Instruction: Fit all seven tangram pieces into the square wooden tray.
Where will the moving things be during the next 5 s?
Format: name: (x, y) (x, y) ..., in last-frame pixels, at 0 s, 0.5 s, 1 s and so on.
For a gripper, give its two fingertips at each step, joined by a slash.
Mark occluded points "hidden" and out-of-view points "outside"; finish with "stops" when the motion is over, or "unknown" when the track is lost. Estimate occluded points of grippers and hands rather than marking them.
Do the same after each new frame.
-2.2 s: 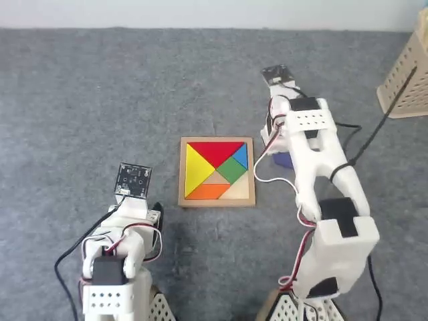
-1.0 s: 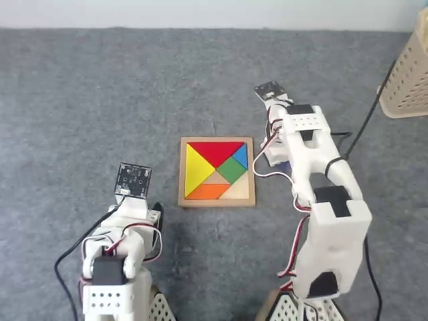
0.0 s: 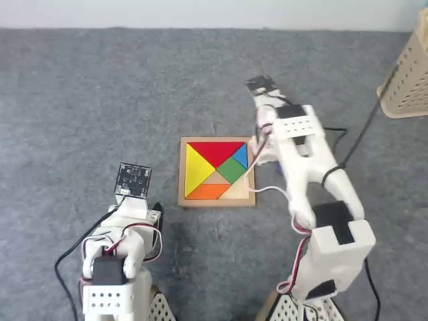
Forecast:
purple triangle tangram piece: (286, 161) (285, 161) (285, 161) (284, 161) (282, 160) (283, 159) (261, 162) (237, 177) (227, 183) stops
right gripper: (273, 155)/(290, 148) (273, 155)/(291, 149) (273, 154)/(291, 150) (274, 153)/(291, 151) (274, 151)/(290, 153) (274, 150)/(290, 151) (253, 162)/(266, 153) (234, 180)/(240, 167) (226, 188)/(229, 173) (227, 185)/(234, 171) (230, 178)/(239, 169)

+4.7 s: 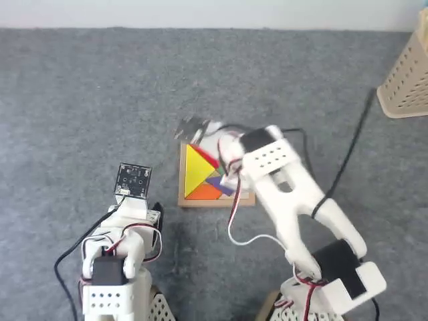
purple triangle tangram piece: (224, 183) (224, 183) (228, 185) (231, 186) (235, 187) stops
right gripper: (229, 182)/(237, 169) (231, 176)/(241, 169) (230, 179)/(239, 173) (229, 182)/(237, 178) (228, 185)/(235, 182) (239, 173)/(245, 171) (250, 162)/(255, 159) (257, 149)/(262, 148) (261, 146)/(266, 145) (267, 163)/(272, 162) (269, 188)/(273, 186)

